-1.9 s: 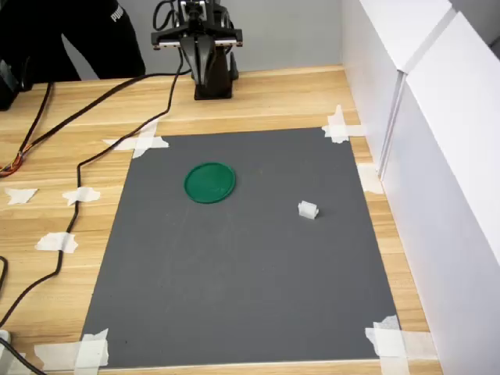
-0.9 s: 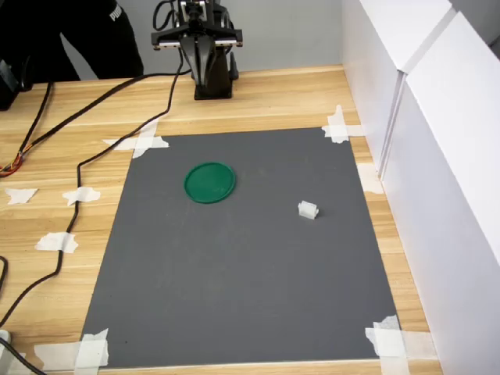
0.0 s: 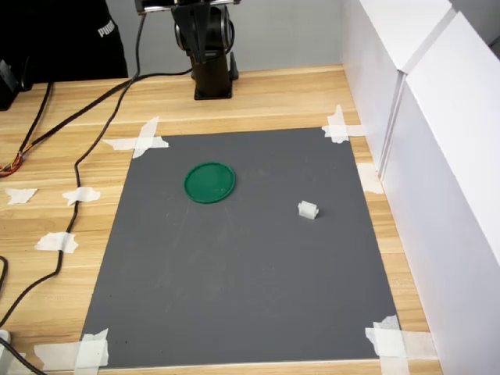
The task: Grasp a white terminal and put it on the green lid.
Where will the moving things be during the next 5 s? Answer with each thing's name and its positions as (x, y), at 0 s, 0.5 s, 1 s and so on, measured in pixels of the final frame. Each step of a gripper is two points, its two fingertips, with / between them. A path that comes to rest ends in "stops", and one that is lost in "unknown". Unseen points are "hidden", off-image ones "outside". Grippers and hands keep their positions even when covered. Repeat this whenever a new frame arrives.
gripper: (201, 65)/(201, 65) (200, 63)/(200, 63) (222, 74)/(216, 78) (236, 77)/(209, 102) (281, 95)/(259, 121) (308, 114)/(289, 145) (316, 145)/(299, 176) (313, 163)/(299, 193) (321, 180)/(309, 209) (318, 191)/(304, 221) (314, 194)/(301, 224)

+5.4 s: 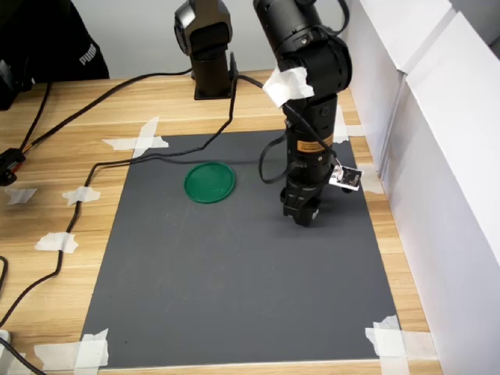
white terminal: (309, 211) (306, 181) (291, 153) (239, 139) (227, 150) (216, 160) (204, 169) stops
gripper: (312, 198)/(302, 223) (310, 202)/(308, 207) (291, 150)/(287, 154) (233, 136)/(228, 140) (210, 149)/(205, 153) (212, 159)/(208, 163) (207, 169)/(202, 172) (208, 171)/(203, 174) (210, 170)/(203, 176) (215, 156)/(188, 174) (203, 98)/(187, 100)

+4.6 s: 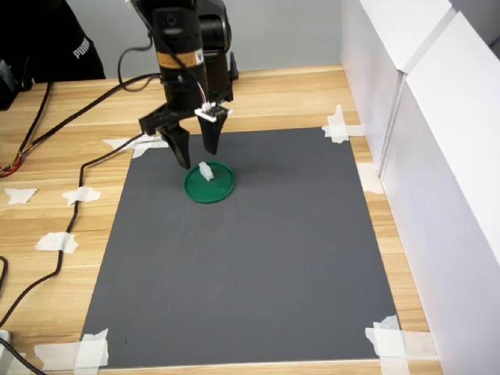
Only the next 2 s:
gripper: (213, 151)/(184, 167) (196, 78)/(191, 78) (189, 57)/(189, 57) (196, 83)/(196, 83) (209, 94)/(209, 94)

